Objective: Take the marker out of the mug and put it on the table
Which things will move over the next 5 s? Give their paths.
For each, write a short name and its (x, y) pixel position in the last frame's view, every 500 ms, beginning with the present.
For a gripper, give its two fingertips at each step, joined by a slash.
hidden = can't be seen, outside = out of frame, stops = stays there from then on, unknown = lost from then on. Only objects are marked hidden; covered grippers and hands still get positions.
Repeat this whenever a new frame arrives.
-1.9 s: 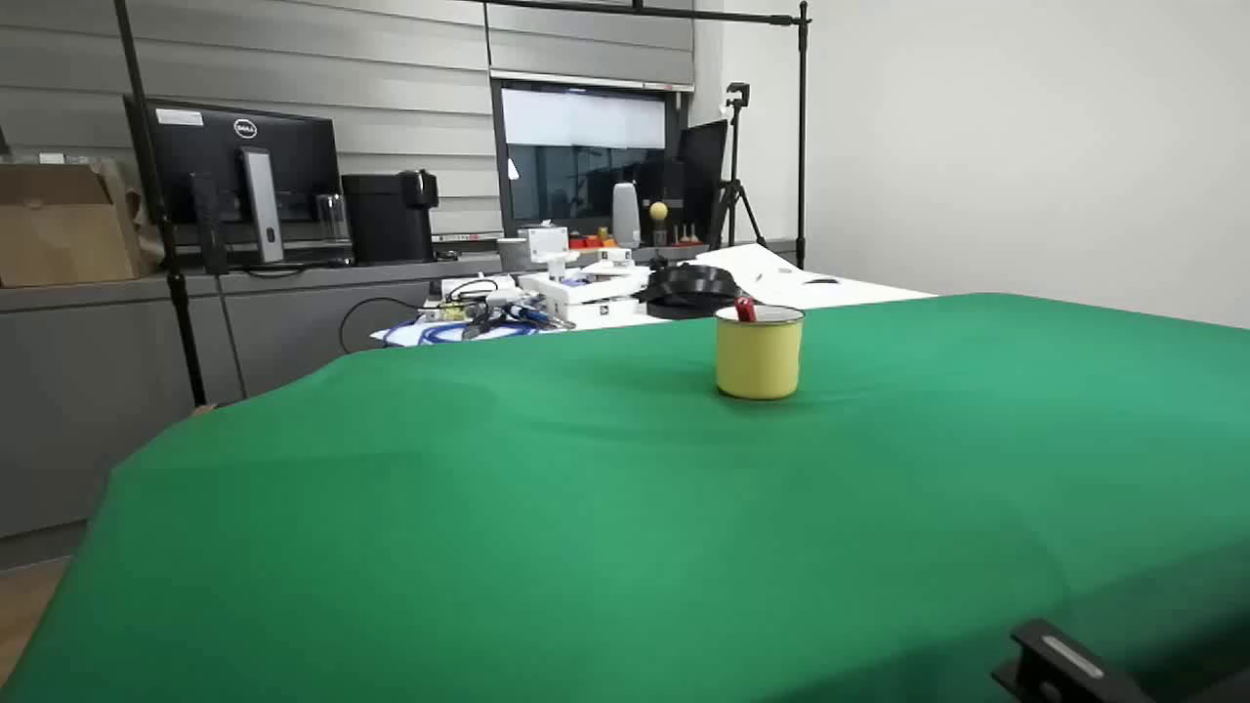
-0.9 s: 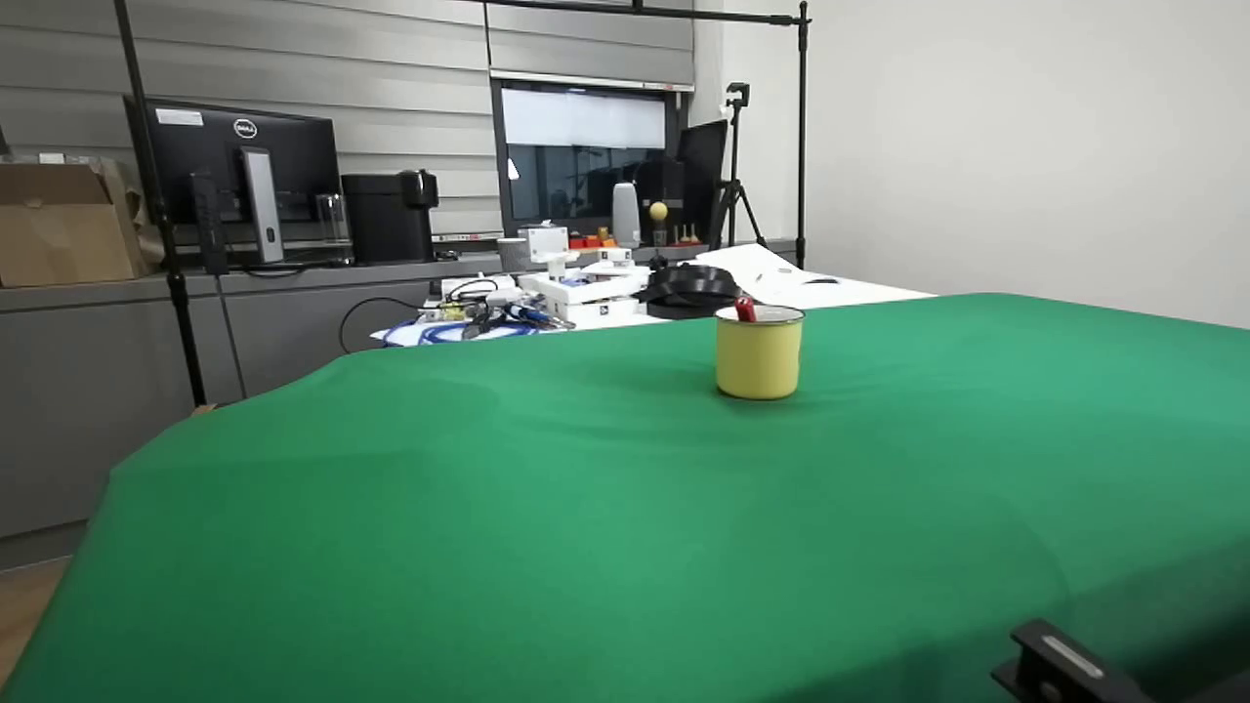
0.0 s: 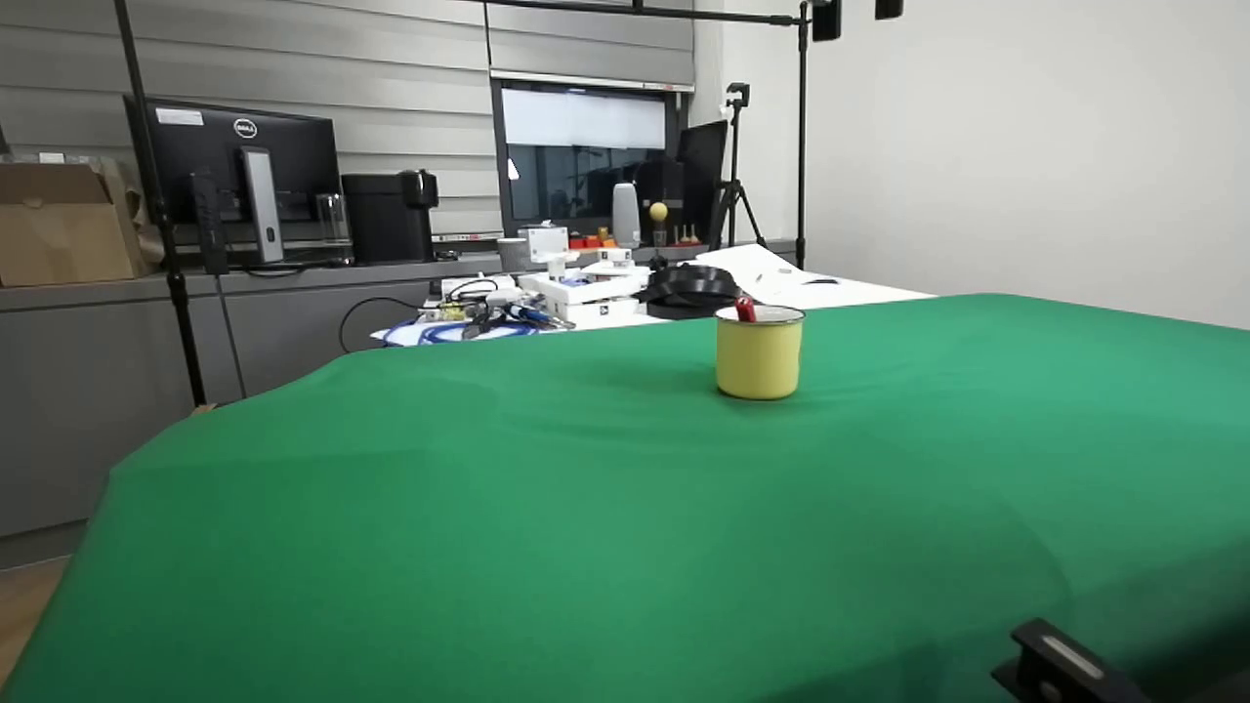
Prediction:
gripper: (883, 17)/(827, 37) (829, 120)/(790, 155) (805, 189)/(782, 235) (804, 198)/(782, 245) (800, 194)/(792, 247) (783, 209)/(781, 266) (753, 225)/(751, 284) (740, 252)/(736, 311) (740, 262)/(735, 321) (742, 287)/(739, 321) (743, 296)/(740, 309)

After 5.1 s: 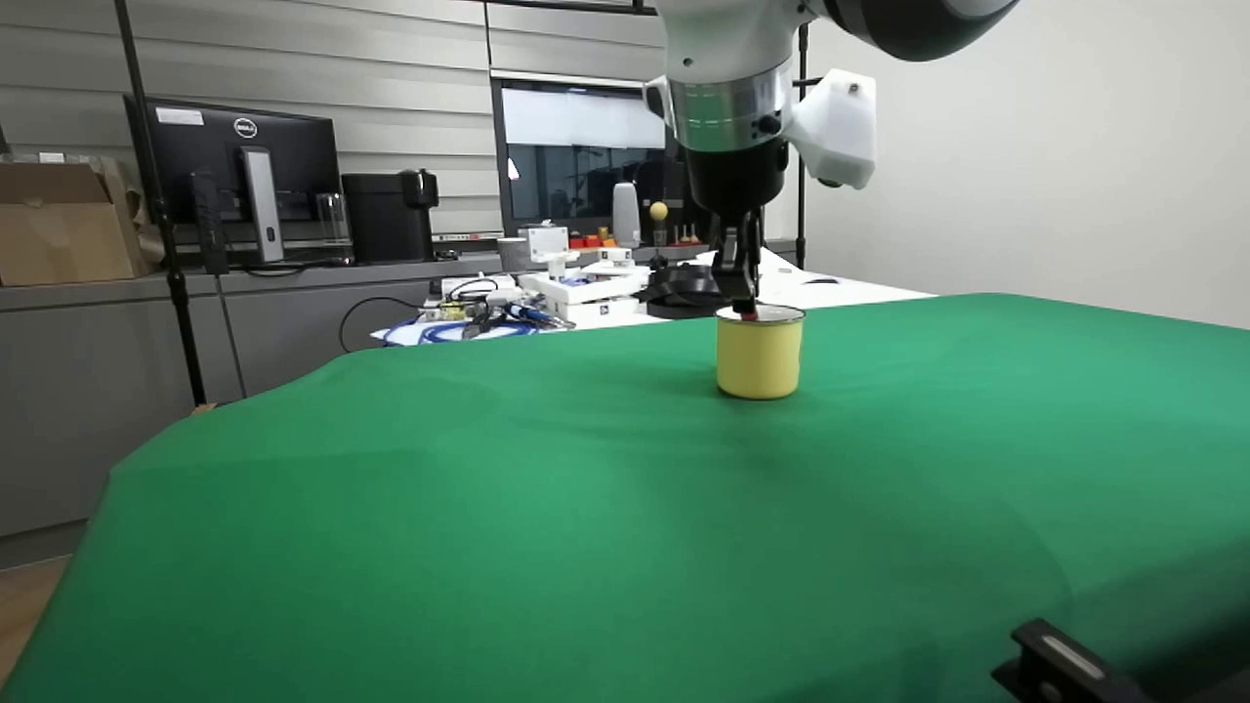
marker with red cap: (758, 342) (756, 310) (752, 213) (843, 181) (982, 237) (1072, 324) (1099, 379) (1091, 391) (1087, 398) (1077, 401) (1068, 400)
gripper: (743, 295)/(740, 308) (747, 267)/(741, 279) (746, 169)/(739, 181) (831, 129)/(826, 142) (971, 197)/(971, 210) (1041, 289)/(1045, 303) (1044, 353)/(1050, 367) (1022, 369)/(1027, 383) (1011, 383)/(1014, 397) (994, 369)/(997, 395) (969, 234)/(960, 280)

